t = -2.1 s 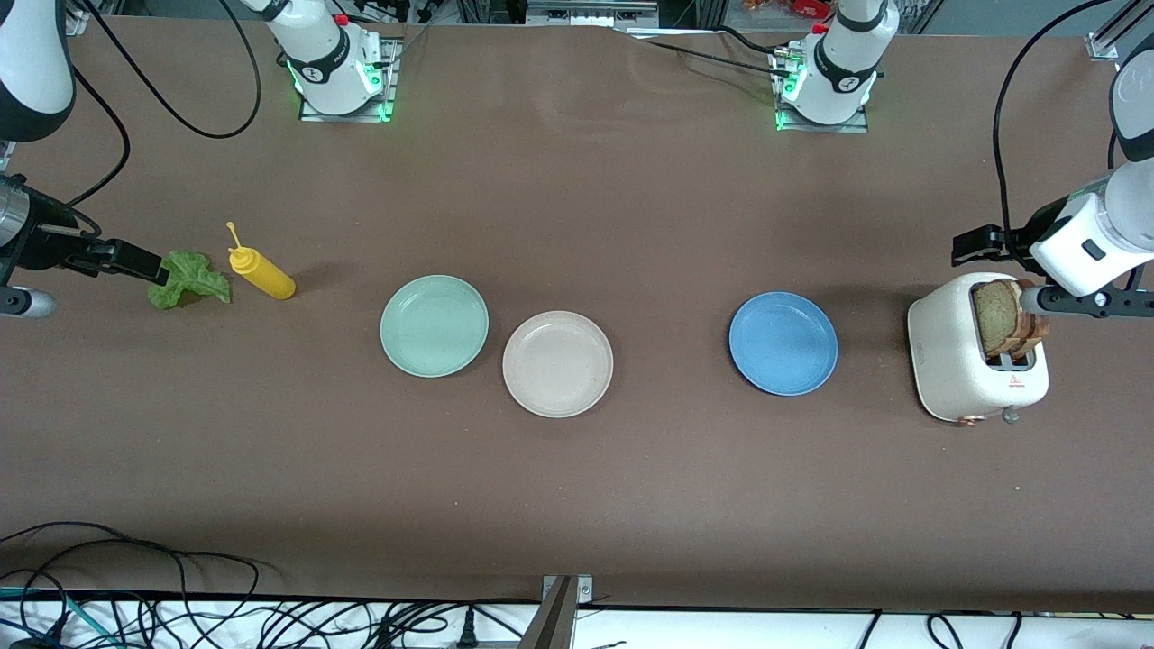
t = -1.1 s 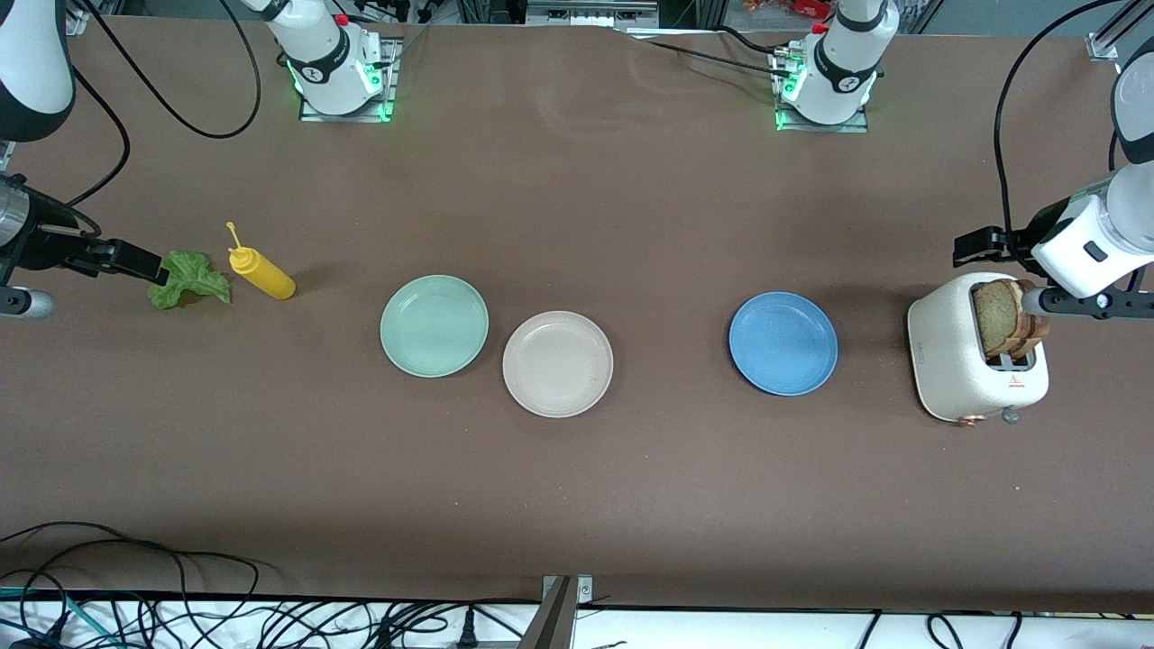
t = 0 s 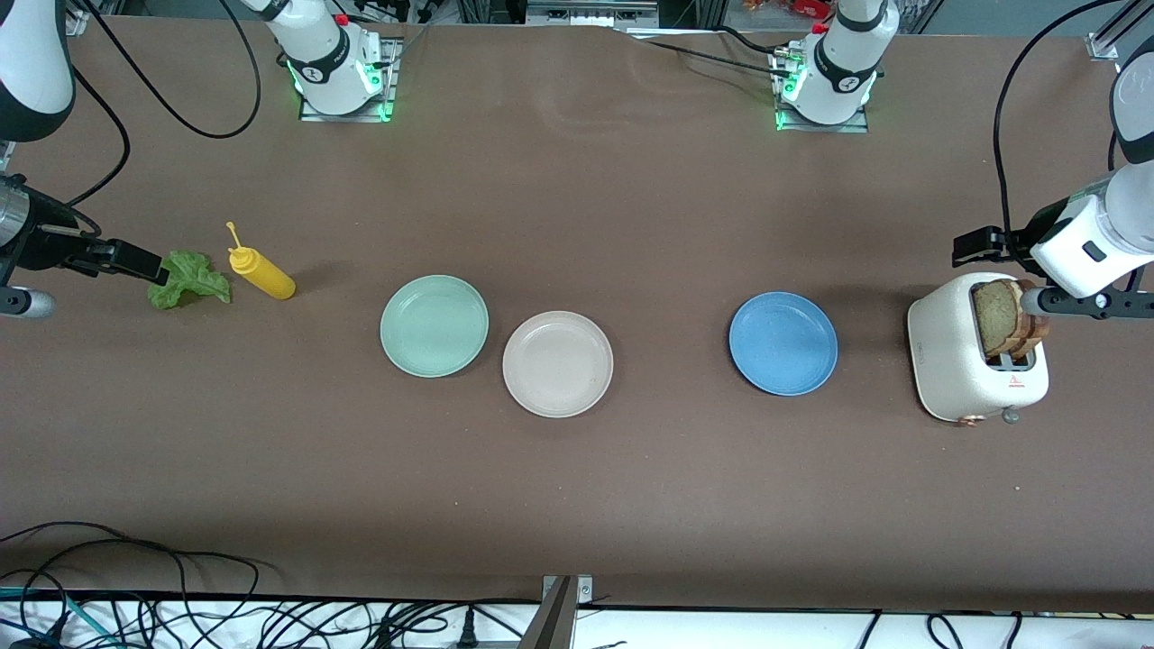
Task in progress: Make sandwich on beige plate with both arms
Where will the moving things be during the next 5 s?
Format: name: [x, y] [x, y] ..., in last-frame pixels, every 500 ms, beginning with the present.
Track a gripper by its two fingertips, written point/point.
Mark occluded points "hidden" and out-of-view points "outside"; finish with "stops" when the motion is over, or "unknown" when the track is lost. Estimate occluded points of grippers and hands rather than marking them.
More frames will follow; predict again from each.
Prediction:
robot's left gripper: [957, 259]/[1024, 264] [956, 259]/[1023, 264] [961, 262]/[1027, 266] [983, 297]/[1046, 295] [984, 320]/[1044, 318] [970, 326]/[1028, 324] [972, 324]/[1031, 323] [972, 325]/[1030, 324] [973, 324]/[1018, 324] [995, 322]/[1005, 323] [1025, 318]/[1033, 319]

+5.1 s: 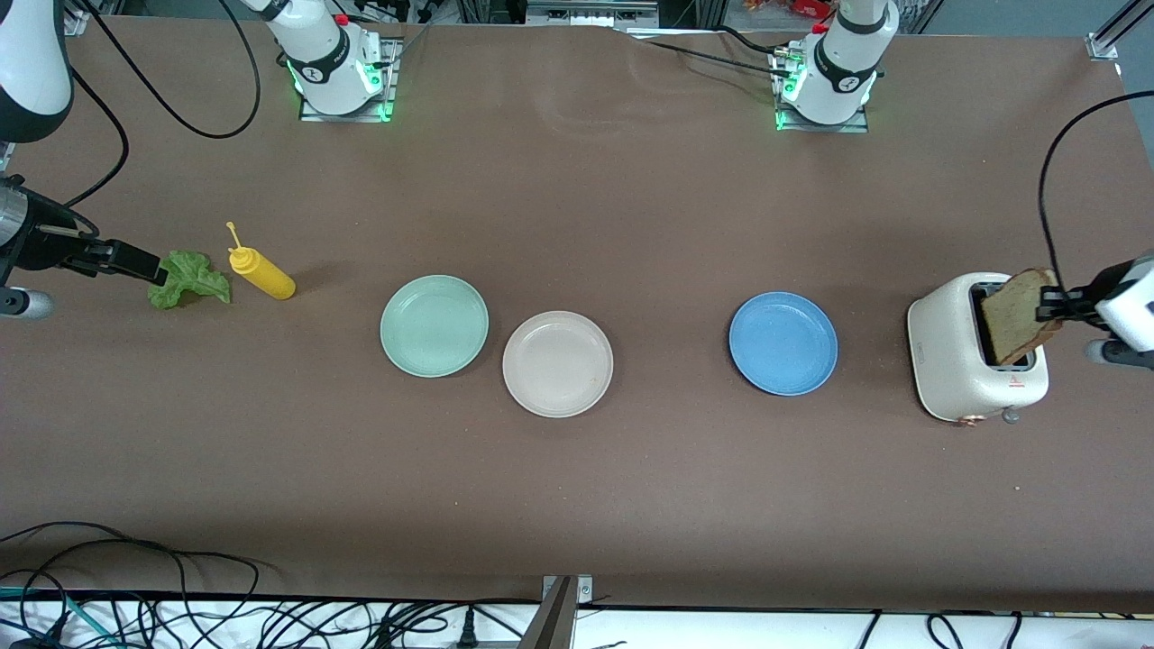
light brown bread slice: [1019, 315] [992, 297] [801, 290] [675, 299] [594, 312] [560, 332] [549, 345] [551, 356] [563, 366] stops
green lettuce leaf: [188, 279] [188, 279] [188, 279] [188, 279] [188, 279] [188, 279] [188, 279] [190, 281] [193, 283] [163, 293] [130, 290]
robot's left gripper: [1042, 314]/[1050, 315] [1009, 296]/[1014, 297] [818, 293]/[821, 295] [676, 304]/[680, 306] [601, 316]/[604, 318] [564, 330]/[567, 331] [557, 343]/[560, 344] [561, 363]/[577, 367] [585, 382]/[622, 391] [649, 382]/[689, 392] [804, 389]/[854, 393]
robot's right gripper: [98, 270]/[160, 279] [98, 270]/[160, 279] [98, 271]/[160, 279] [84, 268]/[146, 278] [50, 265]/[107, 279] [91, 278]/[147, 285] [146, 268]/[193, 266] [169, 275]/[213, 264] [181, 277]/[199, 273] [157, 282]/[162, 281] [114, 277]/[119, 276]

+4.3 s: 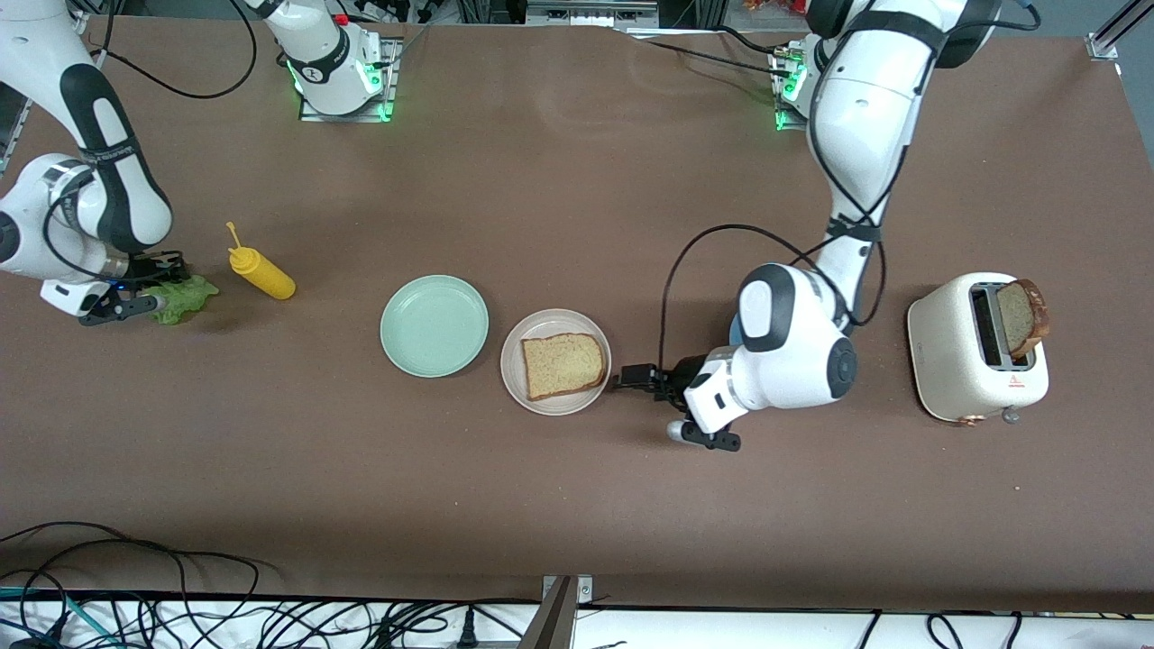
green lettuce leaf: [177, 294] [143, 291] [149, 299] [253, 320] [388, 339] [512, 354] [543, 361] [545, 362] [561, 361] stops
robot's left gripper: [614, 381]/[652, 393] [739, 392]/[783, 397] [875, 375]/[930, 377] [946, 344]/[1008, 343] [997, 341]/[1063, 337] [1042, 327]/[1106, 324] [1032, 336]/[1093, 332] [1019, 331]/[1078, 327] [1004, 328]/[1062, 325] stops
robot's right gripper: [175, 281]/[179, 280] [125, 280]/[130, 279] [113, 283]/[119, 283] [241, 286]/[247, 287] [412, 323]/[416, 327] [534, 332]/[537, 336] [550, 341]/[553, 345] [549, 338]/[564, 356] [564, 331]/[588, 369] [525, 341]/[551, 382] [337, 302]/[390, 327]

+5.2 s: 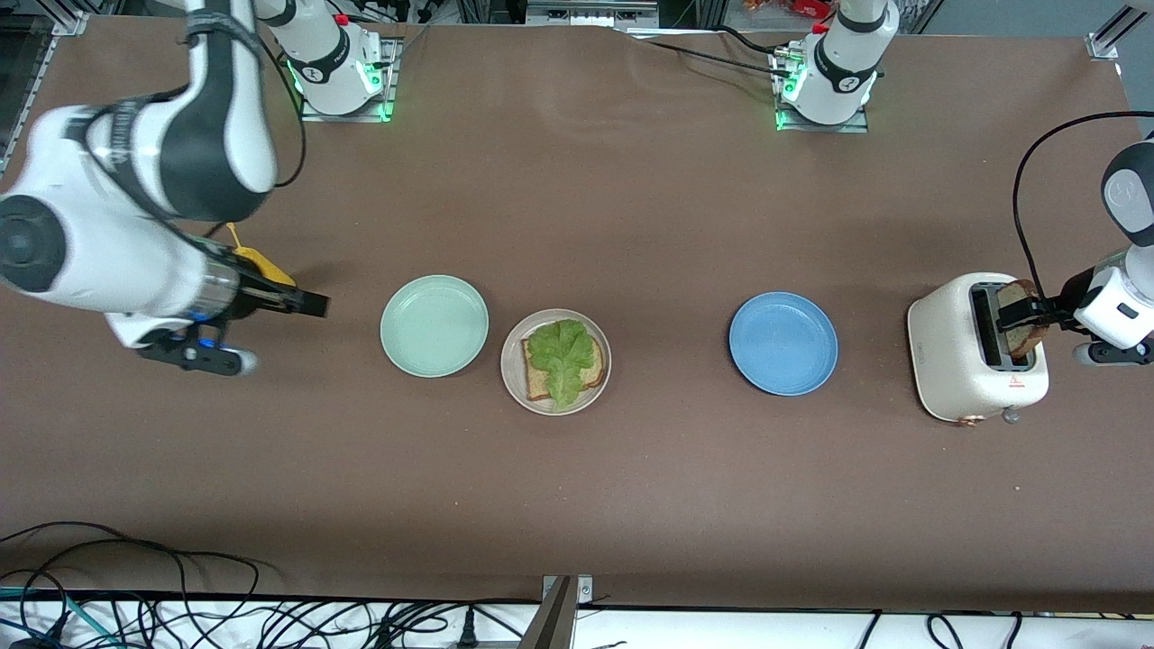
yellow mustard bottle: [261, 270] [261, 270] [261, 270] [261, 270] [261, 270] [261, 270] [261, 270] [261, 270] [263, 276] [281, 312] [341, 328]
robot's right gripper: [266, 294]/[324, 307] [153, 269]/[203, 252] [155, 262]/[179, 217] [192, 277]/[207, 228] [221, 290]/[232, 244] [238, 294]/[247, 247] [252, 291]/[259, 247] [266, 295]/[272, 257] [276, 286]/[278, 276] [295, 319]/[295, 314] [342, 335]/[343, 333]

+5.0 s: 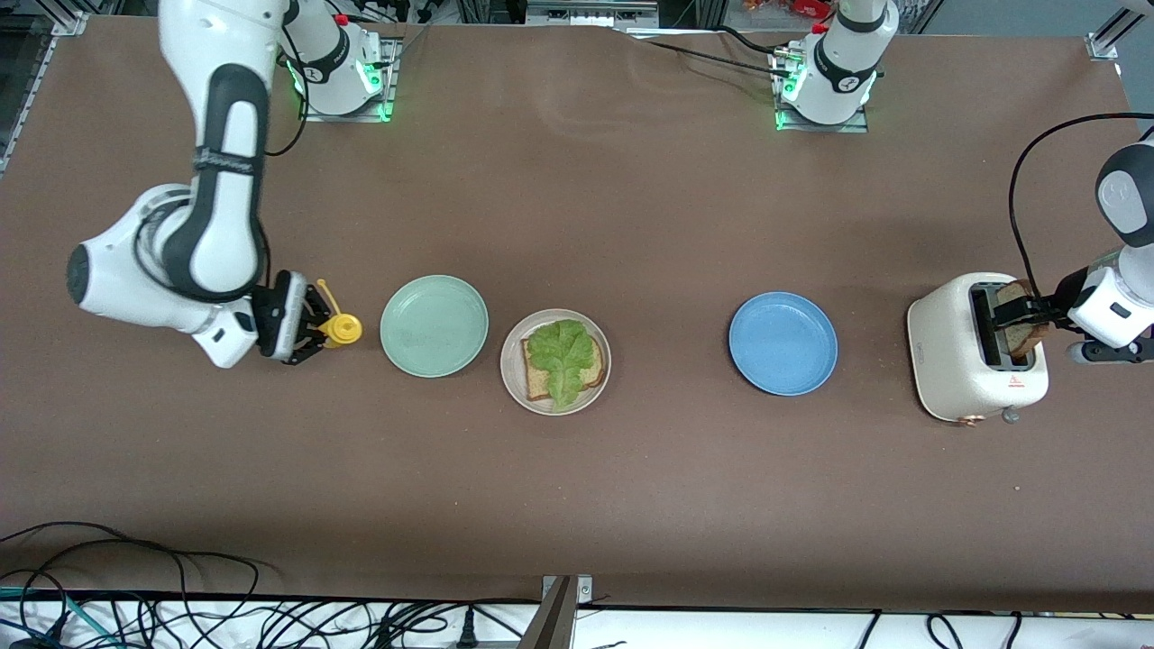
light brown bread slice: [1021, 317] [1021, 317] [1021, 317] [1021, 317] [1021, 317] [1021, 317] [1036, 312] [998, 308] [843, 315] [703, 326] [620, 352]
yellow mustard bottle: [341, 328] [415, 321] [429, 329] [444, 337] [454, 346] [456, 350] [403, 349] [323, 332] [284, 297] [254, 267] [262, 258]
robot's left gripper: [997, 325]/[1054, 322] [997, 325]/[1053, 322] [998, 325]/[1047, 323] [1012, 325]/[1022, 324] [1023, 323]/[1028, 322] [1023, 322]/[1029, 322] [1031, 315]/[1037, 315] [1075, 298]/[1081, 299] [882, 306]/[885, 307] [715, 332]/[717, 333] [640, 354]/[642, 354]
robot's right gripper: [342, 335]/[343, 333] [393, 329]/[393, 326] [442, 316]/[442, 314] [435, 343]/[436, 341] [444, 351]/[445, 349] [444, 355]/[445, 353] [414, 355]/[415, 353] [338, 346]/[338, 344] [297, 305]/[298, 303] [268, 268]/[268, 266] [279, 262]/[279, 259]

